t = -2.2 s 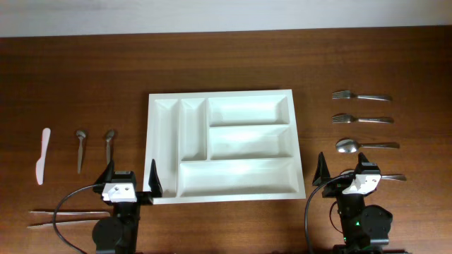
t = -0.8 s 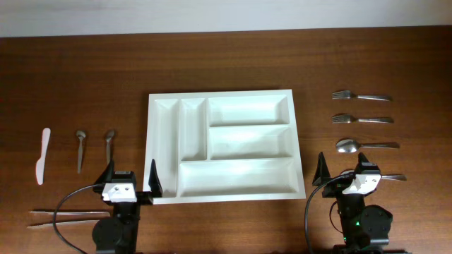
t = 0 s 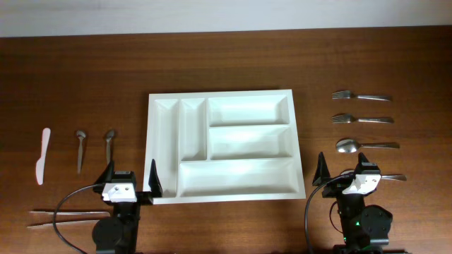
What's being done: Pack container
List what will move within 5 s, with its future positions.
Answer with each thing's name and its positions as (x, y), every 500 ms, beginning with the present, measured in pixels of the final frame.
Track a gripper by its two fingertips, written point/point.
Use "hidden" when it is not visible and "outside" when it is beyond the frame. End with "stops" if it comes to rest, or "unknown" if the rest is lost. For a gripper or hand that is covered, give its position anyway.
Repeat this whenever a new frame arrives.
robot's right gripper: (322, 154)/(359, 154) (322, 154)/(359, 154) (322, 154)/(359, 154) (322, 153)/(357, 154) (345, 151)/(385, 159) (353, 132)/(395, 146) (418, 149)/(424, 190) (390, 159)/(398, 194) (386, 154)/(394, 187) (375, 165)/(383, 196) (372, 167)/(380, 199)

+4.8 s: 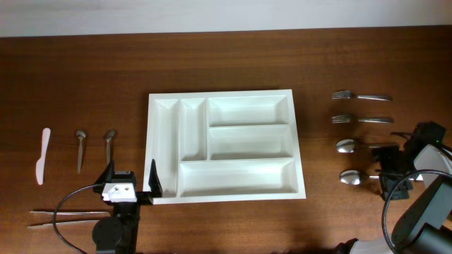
large metal spoon: (371, 177) (371, 177) (371, 177) (371, 179) (371, 158) (314, 112) (266, 114) (253, 122) (252, 135) (251, 148) (251, 151)
robot's right gripper: (375, 163)/(383, 195) (372, 167)/(380, 199) (372, 168)/(380, 198) (377, 181)/(377, 182) (373, 177)/(373, 178) (310, 107)/(311, 107) (262, 111)/(262, 112) (255, 114)/(257, 118) (267, 80)/(274, 103) (309, 65)/(322, 96) (369, 120)/(373, 151)

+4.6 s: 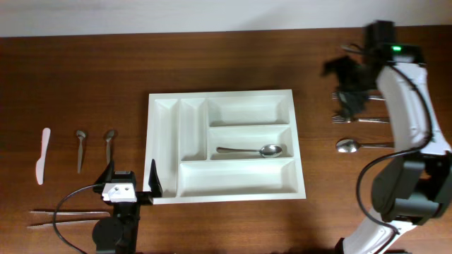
robot's right gripper: (324, 78)/(336, 110) (368, 126)/(372, 157) (375, 131)/(385, 161) (373, 134)/(385, 163) (371, 132)/(380, 161) (371, 133)/(381, 162) (373, 133)/(383, 162) (373, 133)/(383, 162) (370, 136)/(380, 164) (373, 147)/(375, 151) (375, 139)/(375, 140)

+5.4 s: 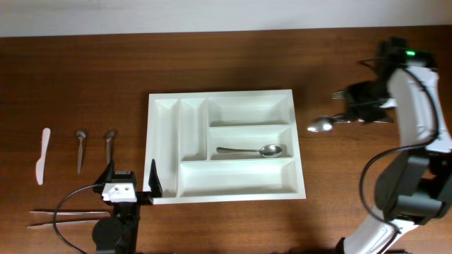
large metal spoon: (340, 119) (266, 133) (259, 146) (256, 151) stops
robot's right gripper: (342, 117)/(342, 117) (270, 131)/(271, 132) (257, 141)/(264, 156) (270, 109)/(281, 137) (282, 95)/(302, 116) (288, 120)/(316, 125) (293, 150)/(293, 150) (267, 169)/(267, 169) (261, 169)/(261, 169) (250, 172)/(250, 172) (248, 173)/(248, 173)

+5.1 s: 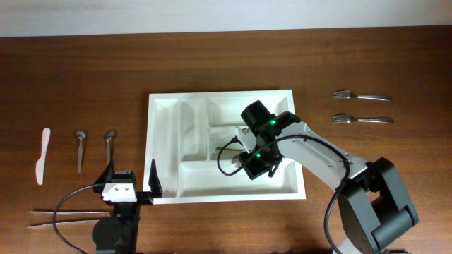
metal fork: (362, 119) (362, 119) (362, 119) (362, 119) (362, 119) (362, 119) (362, 119) (362, 119) (362, 119) (333, 106) (303, 93)
robot's right gripper: (248, 173)/(248, 173) (242, 165)/(242, 165) (241, 155)/(241, 155) (294, 85)/(329, 88) (361, 90)/(382, 115) (362, 95)/(375, 123) (363, 104)/(373, 131) (363, 109)/(373, 136) (367, 118)/(371, 127) (368, 121)/(369, 122) (330, 85)/(330, 85)

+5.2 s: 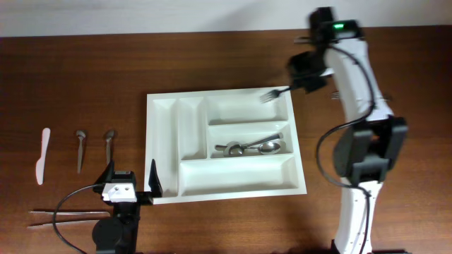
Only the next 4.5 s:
metal fork: (292, 88) (255, 95) (249, 108) stops
robot's right gripper: (292, 87)/(292, 87) (252, 95)/(252, 96) (254, 85)/(257, 94) (320, 57)/(326, 86) (370, 51)/(378, 82) (367, 77)/(375, 105) (374, 81)/(383, 109) (369, 88)/(379, 115) (368, 90)/(378, 116) (367, 96)/(378, 121)

